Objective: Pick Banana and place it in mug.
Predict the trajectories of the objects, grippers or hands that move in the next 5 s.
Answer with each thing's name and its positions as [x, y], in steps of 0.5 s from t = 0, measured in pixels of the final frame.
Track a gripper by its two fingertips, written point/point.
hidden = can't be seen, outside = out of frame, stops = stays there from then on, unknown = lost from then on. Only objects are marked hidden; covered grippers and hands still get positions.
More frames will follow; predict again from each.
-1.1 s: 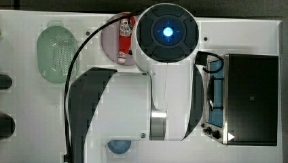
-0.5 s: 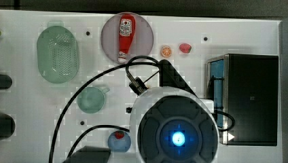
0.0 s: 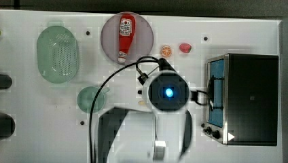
yellow peeled banana: [152, 105] hidden [152, 105] hidden hidden hidden hidden [110, 97] [92, 99] [89, 104] [97, 104]
gripper: [163, 103]/[146, 84] [161, 114]/[145, 102] [159, 102]/[143, 93] [157, 102]/[146, 96] [154, 98]/[146, 94] [162, 97]/[152, 92] [141, 91]/[130, 87] [104, 107]/[93, 106] [86, 105]/[75, 103] [83, 110]/[74, 107] [98, 107]/[81, 99]

